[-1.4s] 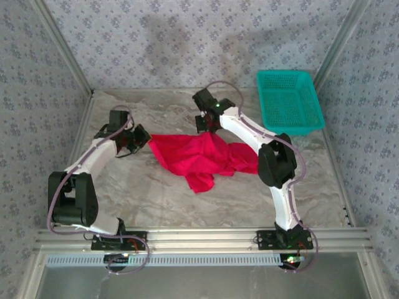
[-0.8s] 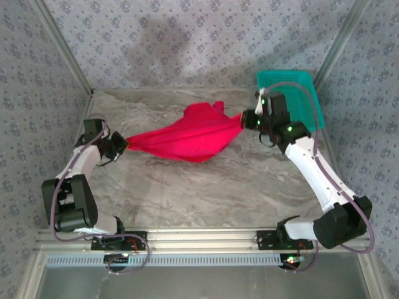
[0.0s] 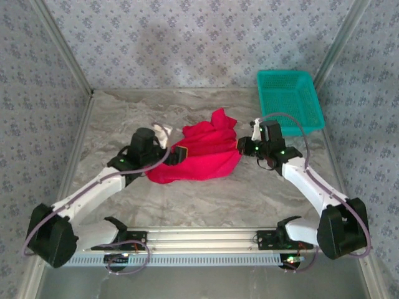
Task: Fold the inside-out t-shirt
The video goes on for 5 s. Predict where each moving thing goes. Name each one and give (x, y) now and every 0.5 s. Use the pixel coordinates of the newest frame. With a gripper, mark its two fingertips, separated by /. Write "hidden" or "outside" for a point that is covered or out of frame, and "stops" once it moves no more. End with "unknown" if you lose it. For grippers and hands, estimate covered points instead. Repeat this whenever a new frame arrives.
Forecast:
red t-shirt: (202, 153) (202, 155) (202, 156) (202, 157) (203, 155) (204, 153) (199, 151) (193, 148) (194, 144) (195, 150) (195, 154)
robot's left gripper: (170, 142)/(185, 149) (194, 134)/(205, 142) (204, 150)/(215, 161) (208, 153)/(210, 155) (207, 130)/(207, 131) (192, 121)/(192, 121) (191, 138)/(191, 138) (190, 136)/(190, 136) (161, 127)/(161, 127) (175, 142)/(176, 142) (174, 140)/(175, 139)
robot's right gripper: (238, 143)/(238, 144) (239, 171)/(248, 174) (239, 166)/(251, 170) (238, 167)/(248, 169) (241, 158)/(241, 158) (257, 141)/(258, 141) (231, 142)/(242, 143) (215, 143)/(216, 143) (251, 125)/(251, 125) (239, 152)/(250, 155) (203, 143)/(216, 142)

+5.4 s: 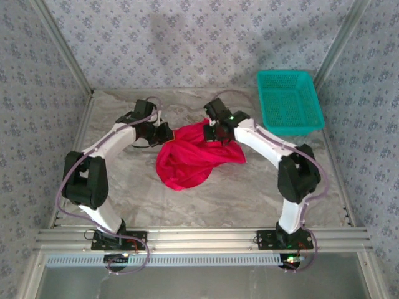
red t-shirt: (195, 154) (202, 155) (208, 156) (208, 157) (207, 155) (207, 156) stops
robot's left gripper: (172, 139)/(173, 138) (166, 128)/(167, 127) (185, 139)/(193, 139) (226, 152)/(234, 153) (223, 136)/(223, 136) (206, 145)/(206, 145) (206, 146)/(206, 146) (199, 142)/(199, 142) (194, 138)/(194, 138) (193, 142)/(198, 142) (214, 146)/(222, 149)
robot's right gripper: (211, 135)/(211, 135) (253, 117)/(254, 118) (241, 134)/(241, 135) (242, 133)/(242, 133) (250, 133)/(250, 133) (239, 123)/(247, 126) (228, 138)/(236, 139) (231, 138)/(232, 138) (229, 121)/(229, 121) (233, 132)/(233, 132) (229, 130)/(230, 130)

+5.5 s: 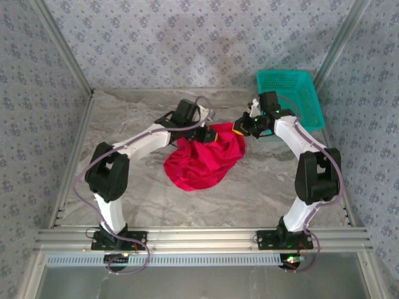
robot's left gripper: (216, 137)/(216, 137) (206, 123)/(206, 123) (219, 139)/(227, 139) (220, 150)/(222, 150) (206, 138)/(206, 138) (200, 147)/(200, 147) (203, 146)/(203, 146) (204, 144)/(204, 144) (212, 139)/(212, 139) stops
robot's right gripper: (233, 129)/(233, 130) (231, 130)/(240, 134) (245, 146)/(254, 151) (247, 142)/(256, 147) (230, 146)/(230, 146) (227, 161)/(233, 163) (216, 148)/(226, 149) (225, 131)/(225, 131) (225, 119)/(232, 120) (220, 134)/(226, 136) (218, 136)/(220, 137)

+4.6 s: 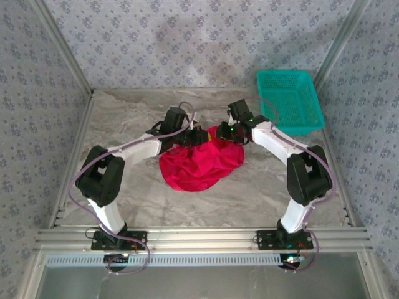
red t-shirt: (201, 159) (203, 157) (203, 155) (202, 157) (202, 157) (202, 157) (203, 156) (204, 155) (203, 157) (205, 151) (210, 130)
robot's left gripper: (210, 139)/(210, 139) (208, 141)/(208, 141) (207, 129)/(207, 129) (207, 137)/(207, 137) (208, 136)/(208, 136) (208, 136)/(208, 136) (211, 128)/(211, 128) (200, 133)/(204, 132) (166, 153)/(175, 151) (175, 152)/(180, 150) (158, 122)/(158, 122)
robot's right gripper: (218, 135)/(225, 137) (219, 134)/(219, 134) (228, 115)/(228, 115) (224, 112)/(230, 116) (218, 129)/(225, 133) (214, 132)/(215, 132) (224, 122)/(224, 123) (231, 113)/(233, 114) (227, 121)/(236, 126) (219, 132)/(220, 132) (244, 86)/(244, 86)

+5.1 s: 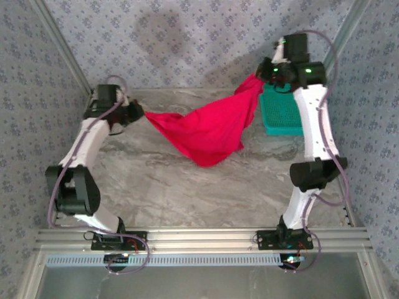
red t-shirt: (211, 126) (201, 132) (200, 133) (200, 133) (200, 133) (199, 120) (197, 115) (195, 111) (196, 129) (201, 140) (199, 140)
robot's left gripper: (144, 113)/(144, 113) (135, 141)/(140, 136) (142, 149)/(148, 146) (139, 155)/(144, 153) (138, 151)/(141, 150) (139, 133)/(139, 133) (108, 87)/(108, 87) (100, 76)/(100, 76) (113, 78)/(113, 78) (142, 106)/(149, 102) (172, 165)/(182, 161)
robot's right gripper: (257, 74)/(258, 74) (252, 110)/(253, 111) (250, 109)/(250, 110) (249, 109)/(250, 110) (248, 108)/(249, 109) (254, 97)/(254, 97) (281, 81)/(282, 82) (277, 78)/(277, 78) (264, 89)/(264, 89) (245, 110)/(255, 118) (241, 140)/(252, 147)

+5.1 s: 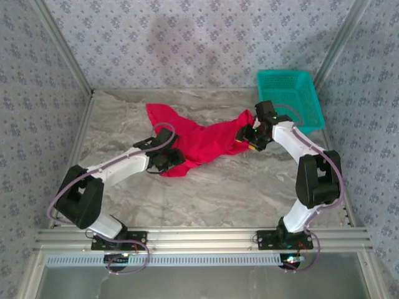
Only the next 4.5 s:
red t-shirt: (198, 140) (198, 140) (198, 134) (197, 129) (196, 128) (198, 122) (199, 135) (199, 139) (202, 139) (216, 137)
robot's left gripper: (171, 165)/(181, 160) (181, 157)/(187, 153) (170, 137)/(170, 137) (138, 104)/(138, 104) (129, 103)/(129, 103) (129, 96)/(129, 96) (142, 119)/(144, 117) (147, 139)/(155, 135) (166, 134)/(174, 129) (181, 135)/(190, 134)
robot's right gripper: (238, 140)/(249, 146) (231, 144)/(241, 149) (228, 140)/(228, 140) (245, 112)/(246, 112) (257, 126)/(257, 126) (263, 121)/(263, 121) (243, 125)/(246, 126) (222, 141)/(233, 145) (219, 133)/(220, 134) (216, 112)/(216, 113)

